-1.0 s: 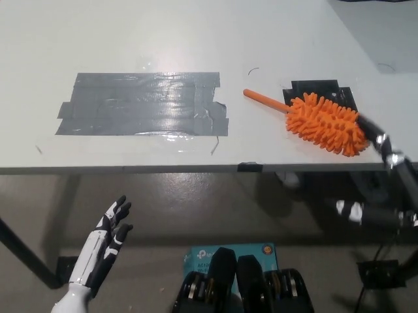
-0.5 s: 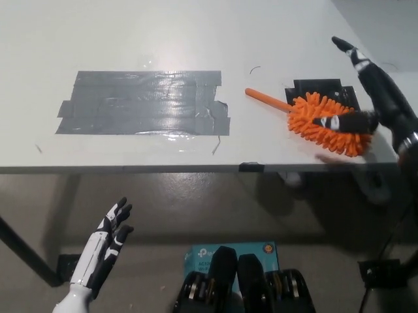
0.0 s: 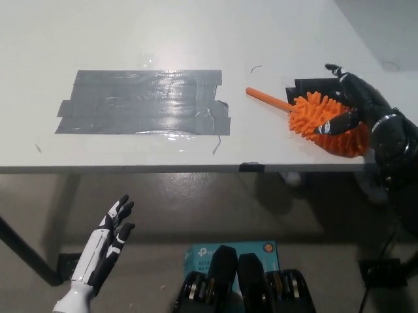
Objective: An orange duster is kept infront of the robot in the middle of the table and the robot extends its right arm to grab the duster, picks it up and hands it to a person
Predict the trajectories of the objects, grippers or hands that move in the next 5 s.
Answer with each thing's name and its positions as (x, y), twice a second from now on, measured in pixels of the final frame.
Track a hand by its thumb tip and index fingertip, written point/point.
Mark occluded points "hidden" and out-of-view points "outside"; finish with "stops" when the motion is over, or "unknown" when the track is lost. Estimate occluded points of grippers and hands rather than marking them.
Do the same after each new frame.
orange duster: (318, 120) (317, 119) (314, 115) (316, 106) (318, 107) (306, 121) (295, 134) (270, 140) (263, 124) (263, 113) (267, 108)
left robot hand: (134, 226)/(127, 195) (135, 223)/(129, 192) (137, 220)/(130, 189) (139, 217)/(133, 184) (141, 216)/(134, 182) (141, 218)/(134, 184) (140, 222)/(133, 186) (140, 223)/(133, 188) (140, 220)/(133, 185) (139, 215)/(132, 181) (139, 212)/(132, 178)
right robot hand: (314, 131)/(326, 66) (310, 138)/(325, 84) (307, 129)/(314, 83) (307, 115)/(314, 79) (306, 108)/(319, 80) (293, 119)/(313, 96) (286, 128)/(306, 117) (261, 130)/(278, 123) (257, 113)/(270, 110) (259, 100)/(266, 102) (263, 95)/(266, 97)

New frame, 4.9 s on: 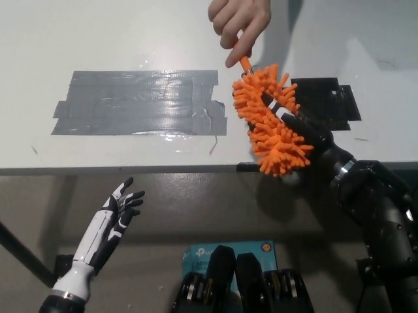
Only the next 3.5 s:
orange duster: (266, 108) (270, 106) (278, 19) hidden hidden hidden hidden (315, 3)
left robot hand: (139, 212)/(132, 178) (139, 211)/(132, 177) (141, 210)/(134, 175) (141, 208)/(134, 173) (138, 210)/(131, 176) (136, 215)/(129, 182) (135, 218)/(128, 186) (130, 215)/(129, 188)
right robot hand: (263, 95)/(266, 98) (265, 93)/(266, 91) (279, 92)/(260, 66) (322, 140)/(321, 84) (338, 214)/(352, 140) (316, 247)/(332, 176) (307, 260)/(318, 188) (306, 266)/(314, 193)
human hand: (249, 54)/(228, 65) (255, 57)/(238, 63) outside outside outside outside outside outside

